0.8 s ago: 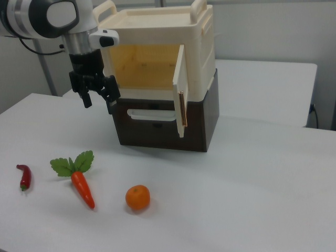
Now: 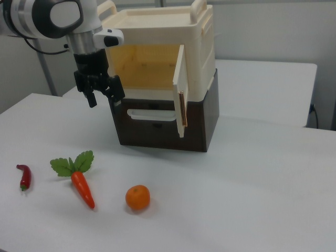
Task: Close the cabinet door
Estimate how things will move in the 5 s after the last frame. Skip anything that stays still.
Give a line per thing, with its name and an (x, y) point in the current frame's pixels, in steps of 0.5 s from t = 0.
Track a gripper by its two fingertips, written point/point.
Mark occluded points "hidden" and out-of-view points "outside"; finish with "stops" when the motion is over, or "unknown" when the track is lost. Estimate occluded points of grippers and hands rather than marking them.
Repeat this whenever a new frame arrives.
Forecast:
cream cabinet door with copper handle: (182, 89) (182, 89) (182, 89) (182, 89) (181, 89) (179, 89) (177, 89) (163, 87) (156, 82) (152, 75) (149, 69)
gripper: (117, 113)/(95, 107) (116, 114)/(99, 110) (109, 114)/(109, 114) (117, 126)/(116, 126) (162, 137)/(162, 137) (208, 118)/(208, 118) (207, 108)/(206, 109) (180, 105)/(180, 105) (144, 95)/(144, 95) (129, 82)/(129, 83) (133, 75)/(132, 75)

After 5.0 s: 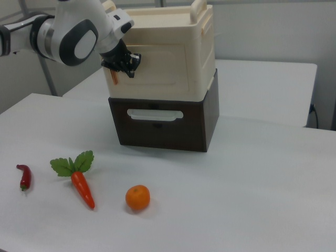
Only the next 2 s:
gripper: (133, 75)/(132, 76) (134, 73)/(134, 73) (130, 84)/(129, 84) (105, 114)/(105, 114) (103, 124)/(91, 119)

